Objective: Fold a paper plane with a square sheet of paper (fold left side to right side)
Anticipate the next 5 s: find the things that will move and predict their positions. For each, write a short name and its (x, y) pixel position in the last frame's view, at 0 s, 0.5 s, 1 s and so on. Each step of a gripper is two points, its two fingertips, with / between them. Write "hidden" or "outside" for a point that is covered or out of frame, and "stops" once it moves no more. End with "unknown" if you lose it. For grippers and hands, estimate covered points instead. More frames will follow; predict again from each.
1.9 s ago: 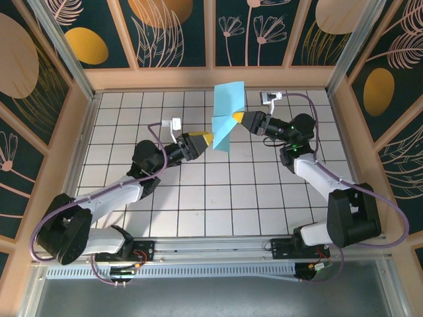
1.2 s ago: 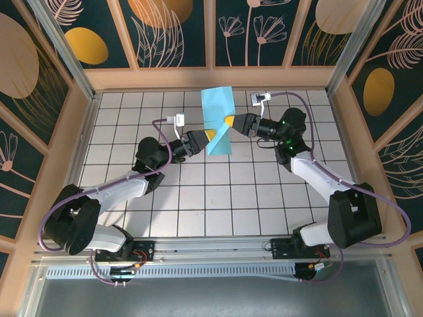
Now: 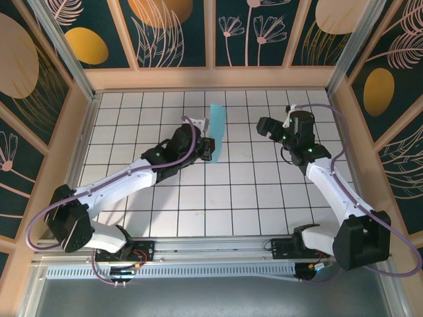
light blue paper sheet: (215, 133) (211, 149) (210, 159) (213, 169) (222, 167) stops
robot's left gripper: (212, 142)/(212, 142) (209, 157)/(210, 157) (208, 165)/(208, 165) (218, 175)/(220, 175) (226, 171)/(234, 171) (221, 163)/(233, 160) (199, 158)/(207, 153) (200, 161)/(208, 157) (206, 167)/(212, 164) (210, 169)/(215, 166) (212, 170)/(216, 168)
robot's right gripper: (262, 122)/(282, 129) (277, 129)/(295, 140) (289, 125)/(306, 138) (286, 126)/(302, 138) (280, 131)/(296, 142) (257, 144)/(269, 150) (236, 159)/(236, 159) (234, 168)/(234, 168) stops

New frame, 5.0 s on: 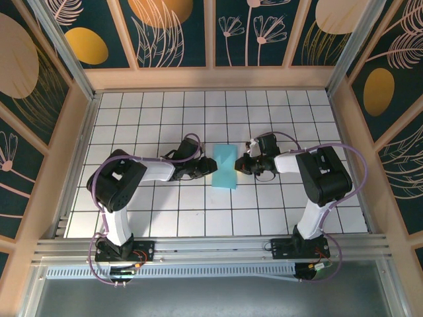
robot's left gripper: (212, 170)/(216, 168) (212, 170)/(217, 168) (215, 172)/(218, 170) (214, 173)/(214, 173) (213, 172)/(213, 172) (213, 172)/(213, 172) (213, 172)/(213, 172) (212, 173)/(213, 173) (205, 166)/(210, 163) (205, 158)/(207, 157) (216, 158)/(216, 158)
robot's right gripper: (234, 168)/(234, 168) (234, 168)/(234, 168) (234, 168)/(234, 168) (233, 162)/(238, 163) (223, 183)/(236, 175) (220, 195)/(235, 183) (214, 191)/(228, 179) (216, 184)/(220, 179) (220, 183)/(220, 183) (218, 184)/(218, 184) (217, 188)/(217, 188)

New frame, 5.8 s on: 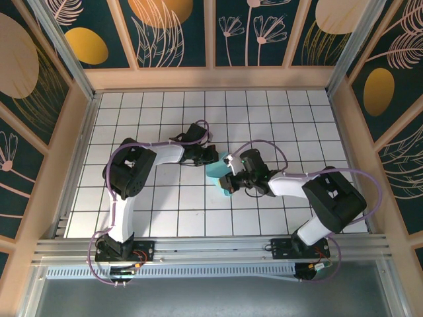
robot's left gripper: (217, 160)/(217, 160) (217, 160)/(217, 160) (217, 160)/(217, 160) (217, 160)/(217, 160) (217, 160)/(217, 160) (213, 151)/(215, 151) (209, 168)/(209, 168) (218, 178)/(218, 178) stops
robot's right gripper: (219, 182)/(219, 182) (224, 178)/(224, 178) (225, 178)/(225, 178) (225, 178)/(225, 178) (225, 179)/(225, 179) (225, 179)/(225, 179) (225, 179)/(225, 179) (225, 179)/(225, 179) (225, 179)/(225, 179) (225, 179)/(225, 179) (225, 168)/(229, 168)

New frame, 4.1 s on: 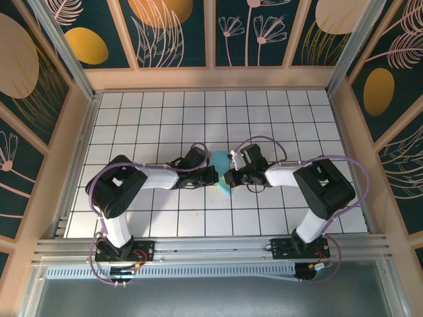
robot's right gripper: (225, 179)/(225, 179) (224, 179)/(225, 178) (226, 168)/(231, 167) (224, 182)/(224, 182) (223, 189)/(224, 189) (224, 192)/(224, 192) (225, 194)/(225, 194) (226, 194)/(226, 194) (226, 190)/(226, 190) stops

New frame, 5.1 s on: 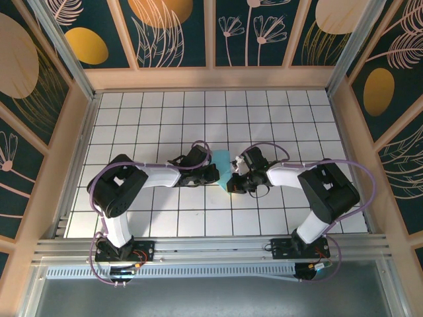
robot's left gripper: (217, 177)/(218, 177) (217, 178)/(217, 178) (222, 180)/(222, 179) (220, 181)/(220, 181) (217, 178)/(217, 178) (205, 167)/(205, 167) (198, 165)/(198, 165) (223, 180)/(223, 180) (223, 180)/(223, 180) (218, 177)/(219, 177) (205, 167)/(205, 167)

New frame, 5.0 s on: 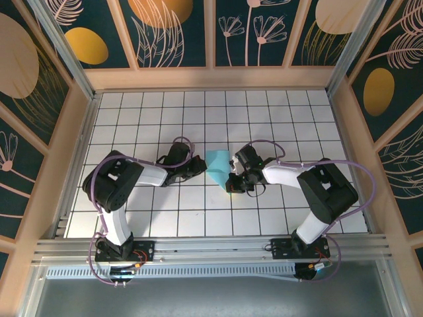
robot's left gripper: (205, 167)/(205, 167) (209, 171)/(209, 171) (215, 176)/(215, 176) (215, 176)/(215, 176) (215, 176)/(215, 176) (215, 176)/(215, 176) (215, 176)/(215, 176) (215, 175)/(215, 175) (215, 173)/(217, 172) (198, 167)/(203, 165) (199, 166)/(205, 162)
robot's right gripper: (228, 191)/(228, 191) (228, 191)/(228, 191) (228, 191)/(228, 191) (226, 184)/(226, 184) (221, 185)/(221, 186) (219, 184)/(219, 184) (222, 187)/(222, 187) (233, 192)/(233, 192) (235, 172)/(242, 172) (228, 173)/(235, 172) (228, 170)/(228, 170)

